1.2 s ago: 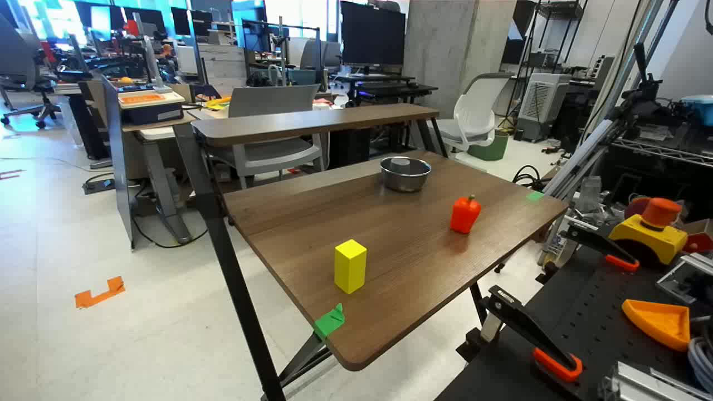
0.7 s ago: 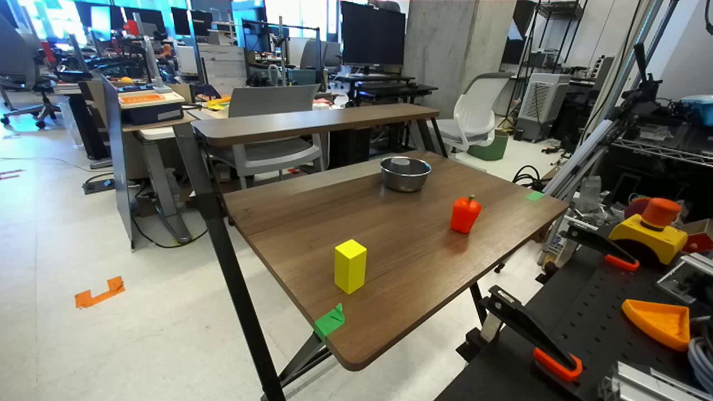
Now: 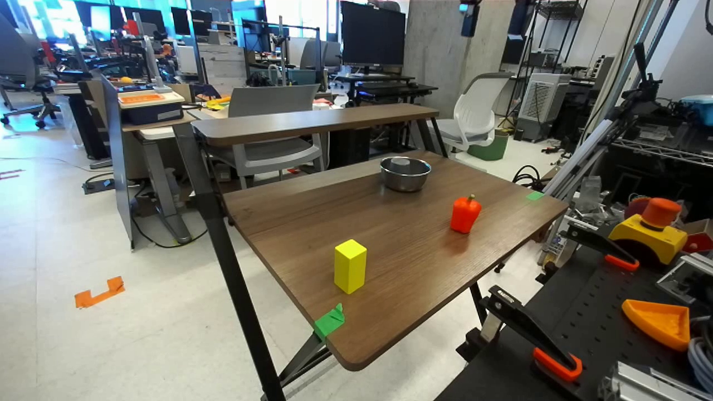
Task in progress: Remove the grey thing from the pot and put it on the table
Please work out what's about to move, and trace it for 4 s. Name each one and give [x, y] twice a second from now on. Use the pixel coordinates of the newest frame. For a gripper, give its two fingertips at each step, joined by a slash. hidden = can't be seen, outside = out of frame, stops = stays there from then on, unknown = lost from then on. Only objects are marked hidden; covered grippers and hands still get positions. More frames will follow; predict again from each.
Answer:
grey cylinder: [400, 172] [400, 172] [400, 172] [400, 172] [400, 172] [401, 169] [393, 168] [369, 166] [345, 165]
gripper: [511, 35]/[468, 37] [459, 90]/[422, 93] [436, 118]/[401, 122] [425, 140]/[392, 147] [418, 153]/[388, 162] [412, 160]/[397, 165] [405, 139]/[389, 144] [388, 104]/[370, 107] [352, 133]/[333, 138]

